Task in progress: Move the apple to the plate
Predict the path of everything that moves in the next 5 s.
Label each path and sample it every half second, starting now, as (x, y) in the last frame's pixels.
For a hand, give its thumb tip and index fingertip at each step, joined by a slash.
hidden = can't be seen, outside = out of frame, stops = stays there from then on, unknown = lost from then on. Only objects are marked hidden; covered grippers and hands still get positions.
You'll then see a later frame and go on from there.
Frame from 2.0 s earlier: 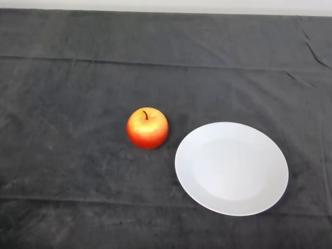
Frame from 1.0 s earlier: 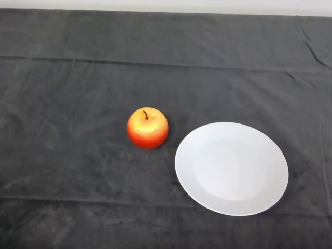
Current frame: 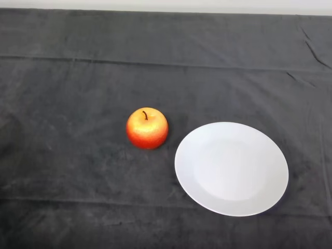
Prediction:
black robot hand: outside outside (50, 94)/(0, 29) (96, 104)/(0, 21) (140, 123)/(61, 31) (158, 134)/(96, 40) (172, 145)/(112, 56) (171, 154)/(118, 70) (169, 150)/(140, 93) (167, 144)/(151, 99) (169, 140)/(155, 95)

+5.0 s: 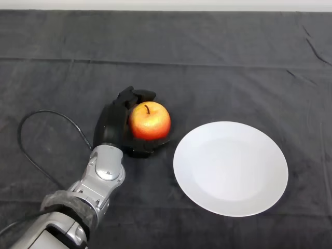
red and yellow apple: (149, 122) (160, 106) (180, 97) (208, 121) (224, 137) (233, 134) (239, 148) (231, 153) (239, 153) (234, 153) (234, 153)
black robot hand: (169, 140)/(155, 95) (180, 126)/(165, 78) (199, 120)/(188, 66) (223, 146)/(220, 92) (238, 163)/(240, 110) (246, 162)/(252, 107) (248, 176)/(259, 123) (241, 192)/(243, 93) (225, 173)/(216, 68) (211, 133)/(184, 23) (172, 98)/(117, 0)

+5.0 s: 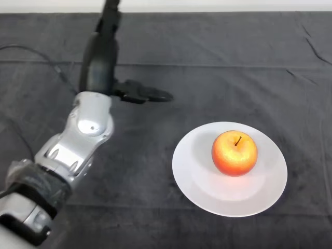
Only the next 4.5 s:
black robot hand: (172, 98)/(117, 0) (120, 86)/(37, 0) (62, 89)/(0, 5) (3, 91)/(0, 26) outside outside outside outside outside outside

